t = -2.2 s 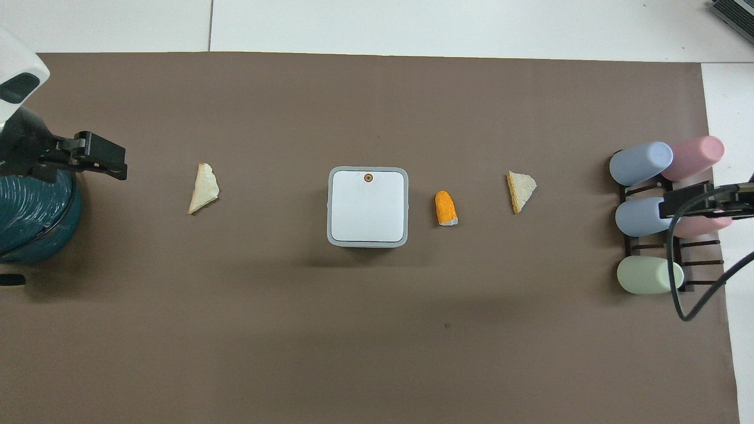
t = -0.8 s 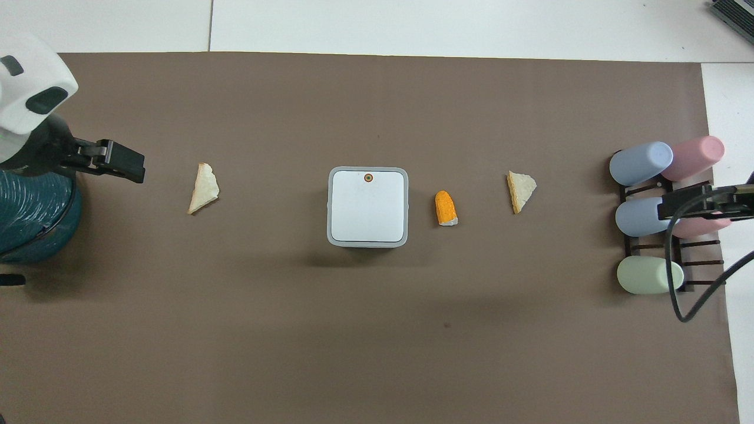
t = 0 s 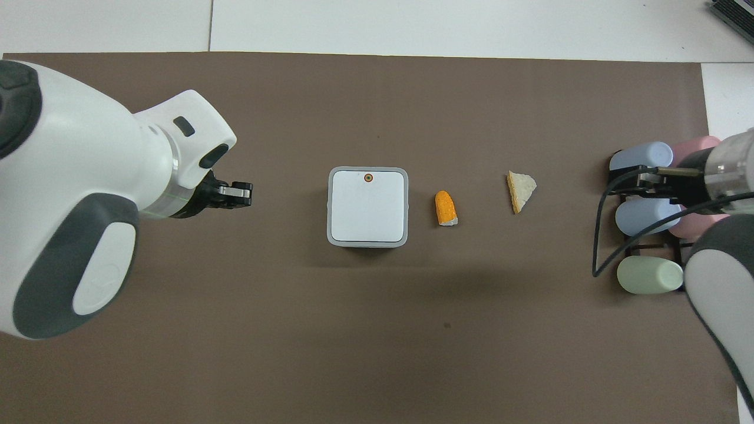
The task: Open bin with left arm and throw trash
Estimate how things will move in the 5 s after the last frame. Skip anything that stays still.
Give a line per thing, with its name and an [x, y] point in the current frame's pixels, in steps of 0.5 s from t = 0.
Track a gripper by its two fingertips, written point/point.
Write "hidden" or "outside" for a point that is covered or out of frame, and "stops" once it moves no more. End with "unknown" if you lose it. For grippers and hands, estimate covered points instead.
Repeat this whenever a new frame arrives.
white bin lid: [368, 206] [368, 206] [368, 206] [368, 206] [368, 206] [368, 206] [368, 219] [368, 232] stops
triangular bread piece: [520, 191] [520, 191] [520, 191] [520, 191] [519, 187] [518, 179] [507, 164] [476, 156] [406, 174] [372, 182] [361, 199]
robot's left gripper: [229, 200]/[228, 200] [295, 189]/[294, 189] [326, 172]/[326, 172] [352, 172]/[352, 172] [364, 182]/[363, 182] [367, 185]/[367, 185] [301, 153]/[301, 153] [206, 141]/[205, 141] [198, 157]/[165, 157] [212, 175]/[182, 172] [212, 182]/[196, 180]
robot's right gripper: [669, 195]/[609, 188] [578, 180]/[531, 177] [532, 195]/[492, 190] [532, 203]/[493, 198] [520, 201]/[505, 198] [516, 197]/[509, 196] [519, 183]/[515, 182] [472, 178]/[467, 178] [410, 200]/[405, 201] [386, 198]/[383, 201] [377, 206]/[368, 212]

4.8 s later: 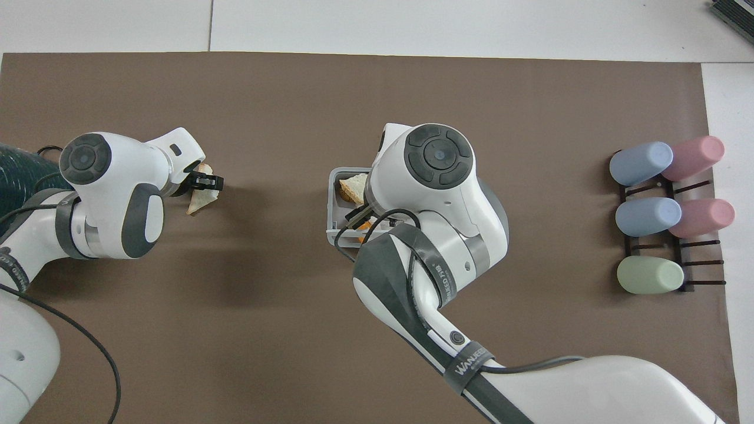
triangular bread piece: [204, 190] [203, 188] [222, 170] [313, 184] [360, 194] [373, 202] [376, 206] stops
triangular bread piece: [356, 191] [369, 211] stops
orange and white food piece: hidden hidden [445, 208] [445, 208] [445, 208] [445, 208] [445, 207] [445, 204] [417, 158] [370, 183] [372, 190]
robot's left gripper: [216, 183]/[189, 180] [209, 179]/[198, 177] [230, 160]/[224, 159] [317, 166]/[310, 166] [373, 174]/[364, 175] [377, 174]/[349, 178] [295, 144]/[266, 149] [164, 155]/[134, 156] [121, 173]/[89, 173] [146, 192]/[114, 189] [128, 188]/[91, 186]
robot's right gripper: [375, 208]/[371, 210] [388, 198]/[359, 218] [424, 169]/[383, 190] [478, 166]/[439, 185] [475, 202]/[440, 220] [467, 207]/[436, 222] [455, 203]/[441, 209] [486, 166]/[471, 172] [429, 164]/[412, 167] [380, 193]/[363, 195] [389, 202]/[362, 204]

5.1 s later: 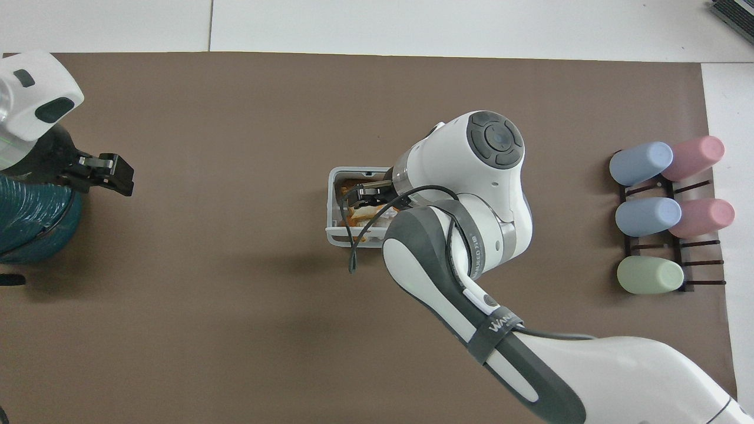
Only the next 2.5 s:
robot's left gripper: [126, 188]/[88, 186] [124, 187]/[73, 184] [118, 182]/[67, 179] [120, 170]/[62, 166] [118, 165]/[54, 161] [116, 164]/[52, 160]
robot's right gripper: [393, 202]/[359, 204] [420, 176]/[376, 179] [530, 124]/[479, 129] [652, 134]/[589, 131] [739, 187]/[670, 183] [724, 197]/[659, 193]

